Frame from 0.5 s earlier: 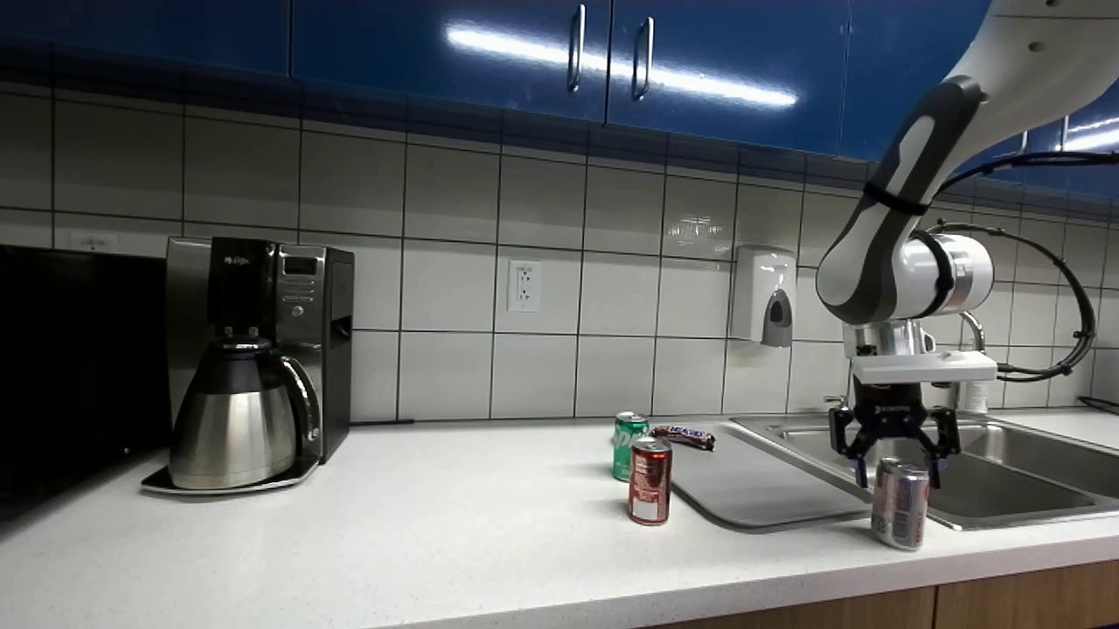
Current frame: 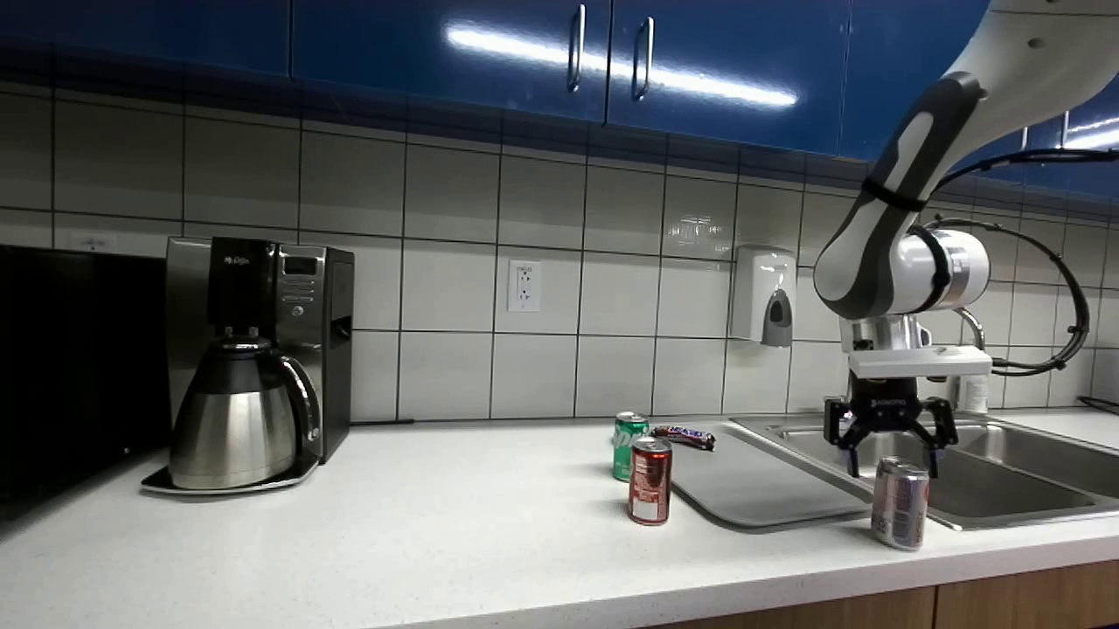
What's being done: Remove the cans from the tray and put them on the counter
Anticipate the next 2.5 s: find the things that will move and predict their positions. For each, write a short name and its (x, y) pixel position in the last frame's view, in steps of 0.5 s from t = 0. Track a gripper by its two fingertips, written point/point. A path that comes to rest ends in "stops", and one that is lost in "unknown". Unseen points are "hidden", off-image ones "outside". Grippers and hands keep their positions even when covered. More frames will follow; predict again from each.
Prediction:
gripper: (927, 475)/(858, 476) (916, 441)/(848, 441) (900, 403)/(835, 402) (872, 381)/(808, 380) stops

